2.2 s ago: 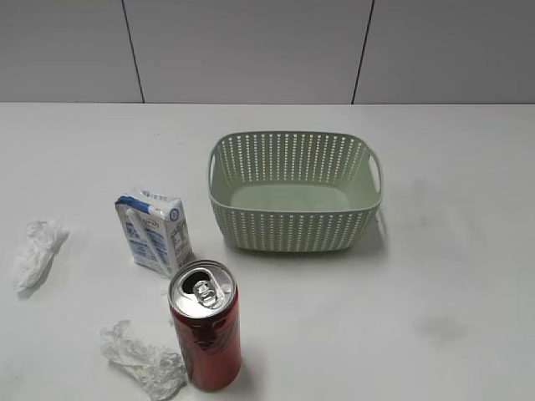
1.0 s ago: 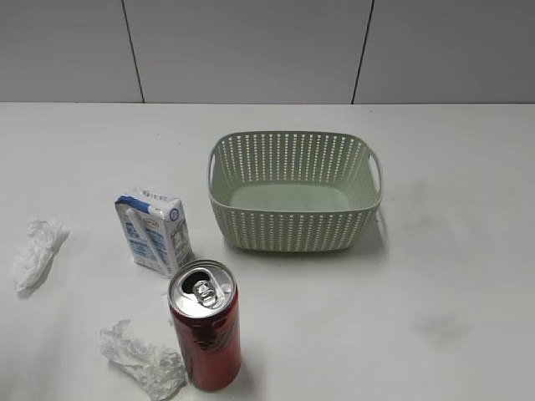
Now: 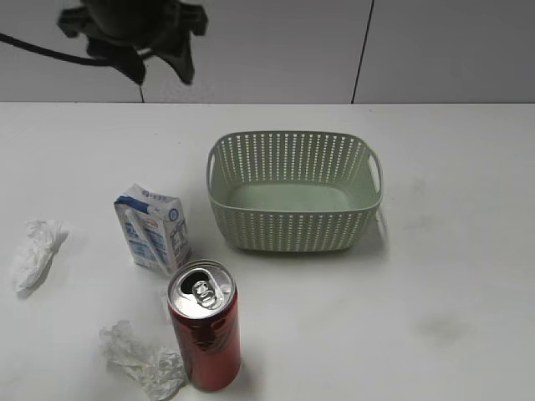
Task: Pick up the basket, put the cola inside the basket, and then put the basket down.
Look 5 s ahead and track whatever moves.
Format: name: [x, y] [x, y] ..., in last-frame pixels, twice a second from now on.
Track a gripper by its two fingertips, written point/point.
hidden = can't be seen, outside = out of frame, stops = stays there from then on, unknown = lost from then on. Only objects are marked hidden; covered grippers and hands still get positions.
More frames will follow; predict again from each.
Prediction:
green perforated basket: [295, 191] [295, 191] [295, 191] [289, 178] [273, 148] [242, 135] [239, 136] [235, 137] stops
red cola can: [206, 324] [206, 324] [206, 324] [206, 324] [206, 324] [206, 324] [206, 324] [206, 324] [206, 324] [210, 326] [231, 338]
robot's left gripper: [142, 78]/[183, 81] [194, 169]/[230, 173] [198, 193]/[233, 195] [224, 194]/[225, 194] [195, 150]/[195, 150] [166, 145]/[166, 145] [159, 143]/[159, 143] [155, 140]/[155, 140] stops
robot's right gripper: outside outside outside outside outside outside [294, 215]/[320, 155] [195, 299]/[213, 223] [188, 326]/[208, 252] [190, 339]/[206, 278] [206, 343]/[225, 289]

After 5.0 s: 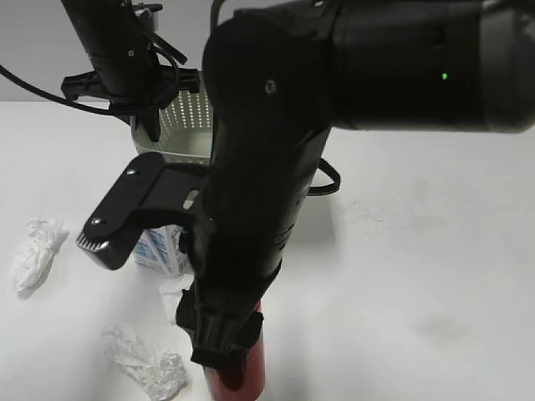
green perforated basket: [233, 137] [252, 106] [313, 125] [343, 196] [345, 203] [337, 191] [334, 191] [323, 183] [312, 184] [306, 195] [307, 199]
red cola can: [231, 338] [338, 301] [532, 319] hidden hidden [372, 149] [354, 172] [344, 164] [331, 166] [322, 175] [322, 178]
robot's left gripper: [154, 139]/[155, 139] [169, 114]/[169, 114] [220, 128]/[220, 128] [242, 205]/[243, 205] [259, 195]/[259, 195] [244, 195]/[245, 195] [241, 193]/[241, 193] [238, 191]/[239, 191] [222, 174]/[223, 174] [224, 195]/[238, 194] [191, 146]/[239, 143]
robot's right gripper: [206, 343]/[225, 289] [313, 290]/[333, 236] outside outside [502, 61]/outside [357, 125]/[395, 107] [337, 154]/[377, 136] [349, 95]/[399, 74] [518, 39]/outside outside outside

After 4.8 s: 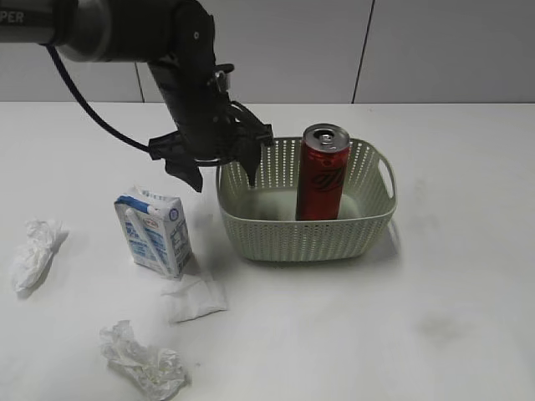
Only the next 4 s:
robot's left gripper: [207, 189]/[252, 185] [151, 64]/[200, 59] outside outside outside outside stops

